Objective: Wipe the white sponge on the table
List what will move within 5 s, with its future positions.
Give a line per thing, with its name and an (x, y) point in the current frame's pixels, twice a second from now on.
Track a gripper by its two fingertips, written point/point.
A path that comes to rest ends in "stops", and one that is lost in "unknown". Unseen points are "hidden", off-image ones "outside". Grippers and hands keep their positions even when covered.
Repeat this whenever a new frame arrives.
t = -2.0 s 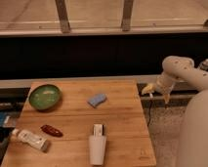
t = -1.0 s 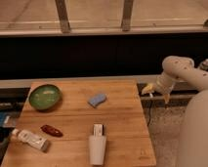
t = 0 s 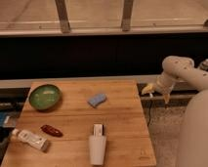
robot's right gripper: (143, 94)/(163, 101) (138, 93)/(159, 99) (124, 93)/(145, 96) (109, 93)/(129, 92) (108, 93)/(127, 92) (106, 93)/(125, 91) (94, 93)/(113, 89) (91, 96)/(109, 92) (89, 97)/(106, 94) (91, 97)/(108, 95) (92, 98)/(109, 96)

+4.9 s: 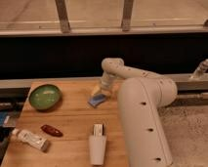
blue sponge: (97, 100) (97, 100) (97, 100) (94, 101) (95, 100) (107, 101) (118, 101) (111, 98) (101, 104) (92, 109) (102, 106)
robot's right gripper: (92, 97)/(109, 96) (90, 98)/(107, 97) (91, 99)/(106, 97) (97, 98)/(100, 98) (100, 94)/(101, 94) (115, 96)/(116, 96) (124, 96)/(125, 96) (115, 90)/(116, 90) (98, 89)/(99, 89) (96, 102)/(98, 102) (106, 104)/(107, 104)

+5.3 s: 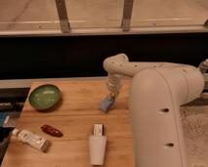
blue sponge: (107, 104) (107, 94) (100, 96) (97, 104) (98, 110) (109, 102) (108, 96) (100, 98) (98, 108) (98, 107) (99, 103)
robot's right gripper: (111, 98)/(112, 98) (112, 87)/(113, 87) (104, 88)/(105, 87) (95, 99)/(96, 99) (101, 103)/(102, 103) (116, 95)/(117, 95) (114, 89)/(115, 88) (98, 91)/(99, 91) (98, 100)/(99, 100) (112, 98)/(113, 98) (115, 89)/(116, 89)

